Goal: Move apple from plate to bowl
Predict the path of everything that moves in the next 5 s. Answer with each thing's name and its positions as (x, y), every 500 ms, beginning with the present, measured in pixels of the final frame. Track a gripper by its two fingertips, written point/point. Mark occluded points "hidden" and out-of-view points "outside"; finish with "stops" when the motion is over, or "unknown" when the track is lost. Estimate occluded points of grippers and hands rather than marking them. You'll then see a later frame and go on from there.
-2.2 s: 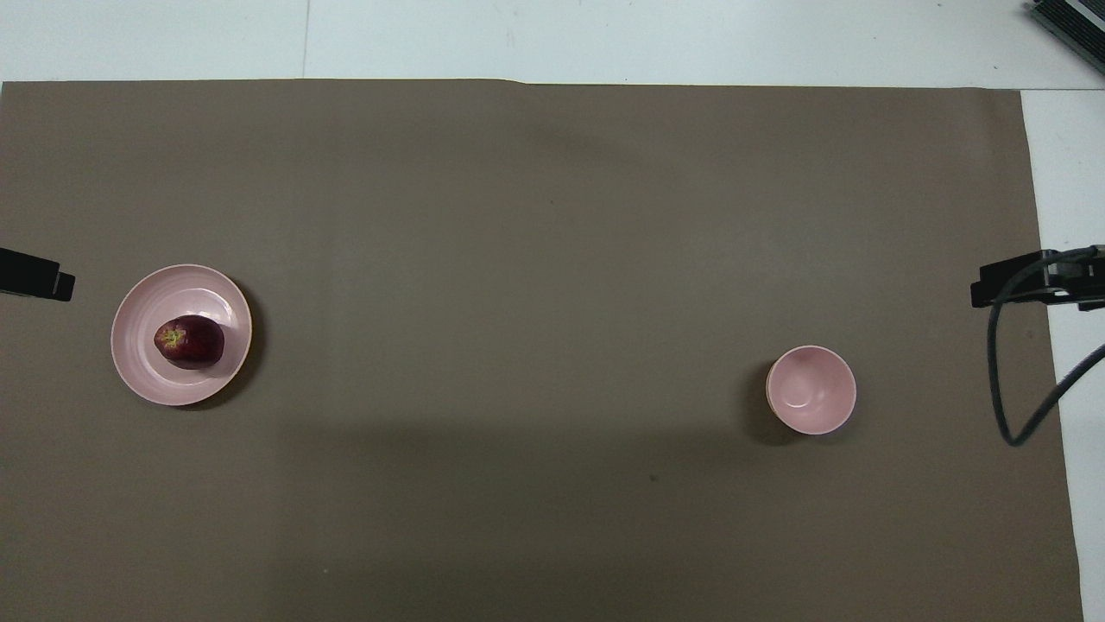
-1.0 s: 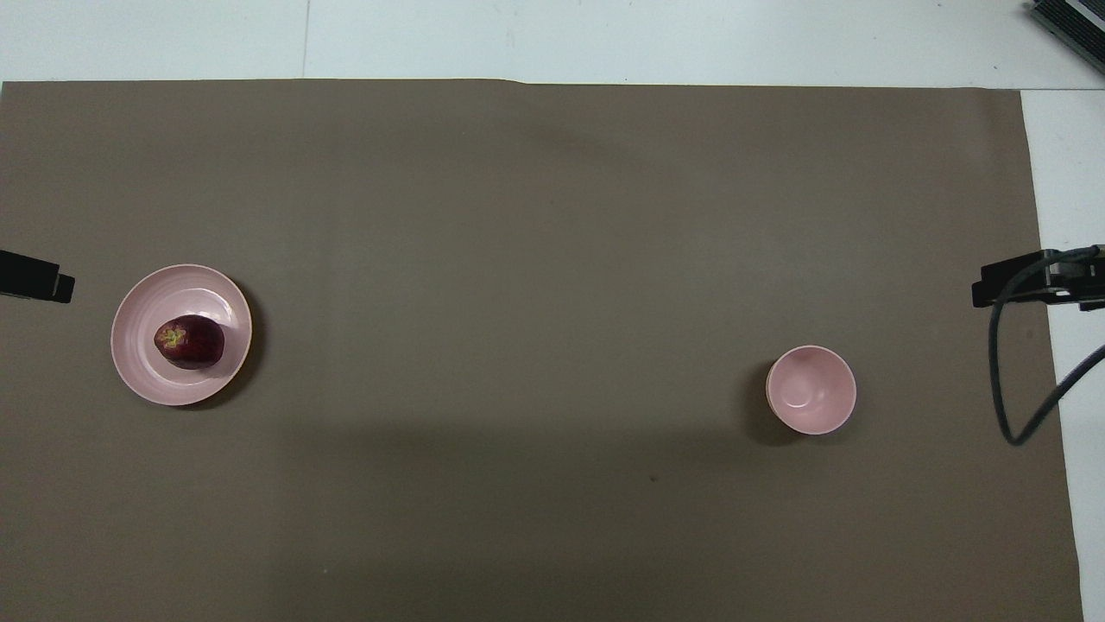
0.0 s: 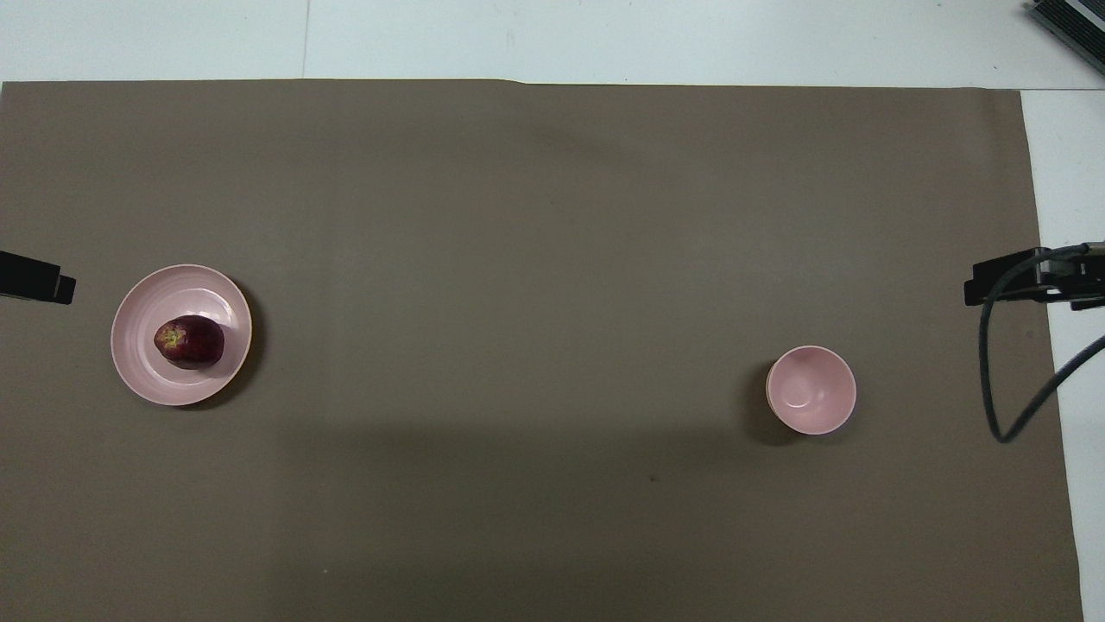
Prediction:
dark red apple: (190, 340) (190, 340) (190, 340) (190, 340) (192, 340) (192, 340) (214, 302) (278, 300) (408, 302) (423, 301) (432, 297)
robot's left gripper: (64, 282)/outside (138, 270)/(48, 258) (172, 299)/(97, 290) (200, 317)/(133, 313) (206, 325)/(156, 322) (198, 310)/(157, 308) (241, 281)/(201, 282) (338, 276)/(303, 284) (414, 279)/(379, 290) (431, 278)/(396, 290) (440, 268)/(406, 282)
robot's right gripper: (1030, 294)/(934, 283) (917, 296)/(833, 270) (791, 307)/(722, 268) (694, 331)/(638, 285) (615, 344)/(569, 292) (552, 358)/(512, 301) (511, 343)/(483, 276) (484, 328)/(461, 259) (465, 324)/(447, 255) (460, 320)/(442, 252) (452, 326)/(430, 261)

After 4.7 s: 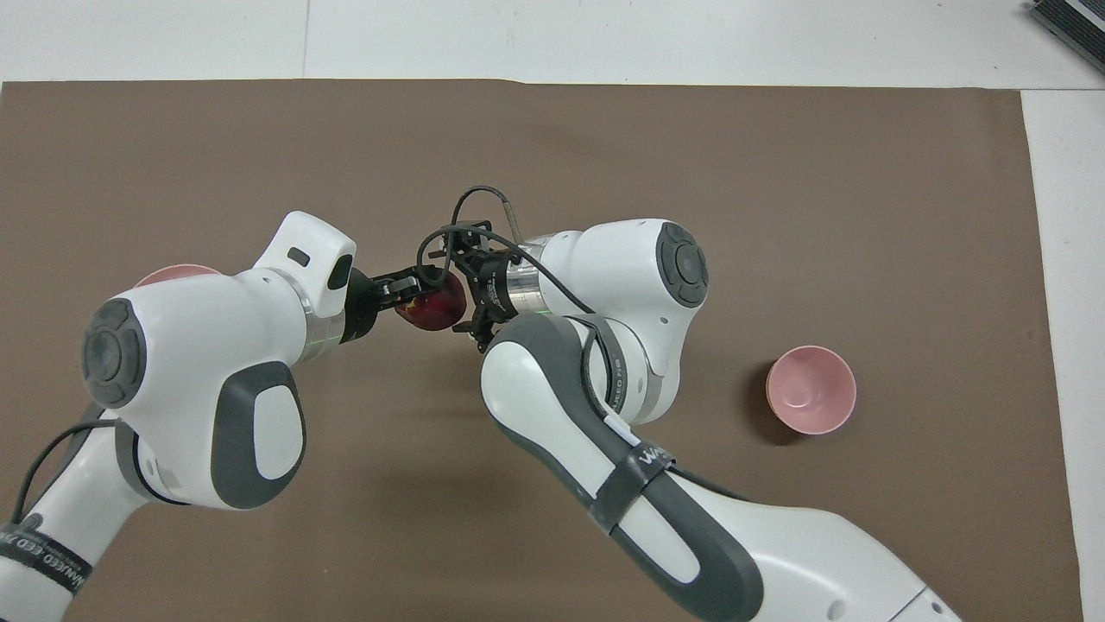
dark red apple: (430, 301) (434, 295) (440, 289) (446, 286) (499, 273) (575, 271) (674, 273) (789, 279) (823, 342) (817, 382) (810, 392)
robot's left gripper: (433, 276)/(398, 289) (444, 262)/(409, 277) (444, 261)/(409, 276) (451, 258)/(392, 277) (340, 254)/(271, 265) (231, 255)/(151, 245) (77, 261)/outside (23, 279)/outside (16, 276)/outside (26, 276)/outside (27, 276)/outside
robot's right gripper: (459, 322)/(436, 255) (450, 314)/(432, 258) (450, 313)/(433, 259) (459, 311)/(441, 257) (527, 292)/(505, 236) (603, 294)/(572, 243) (696, 279)/(651, 243) (822, 265)/(767, 255) (858, 317)/(803, 321) (836, 367)/(786, 372) (853, 364)/(790, 371)

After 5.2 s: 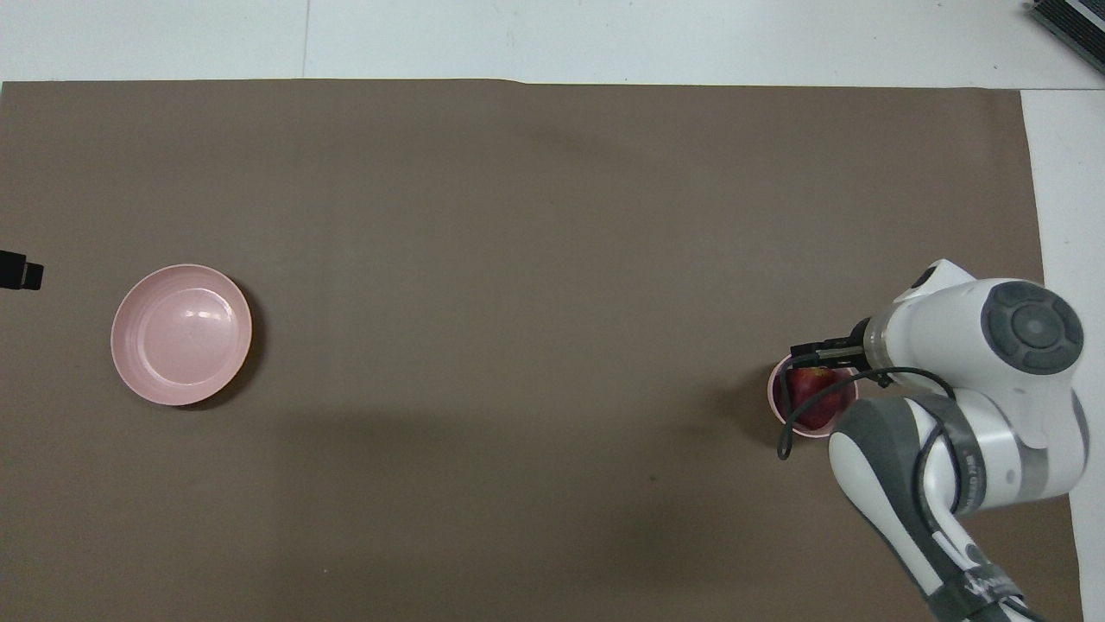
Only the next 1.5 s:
robot's right gripper: (868, 351)/(801, 357) (934, 311)/(854, 313) (1020, 314)/(928, 305) (1047, 316)/(950, 307)

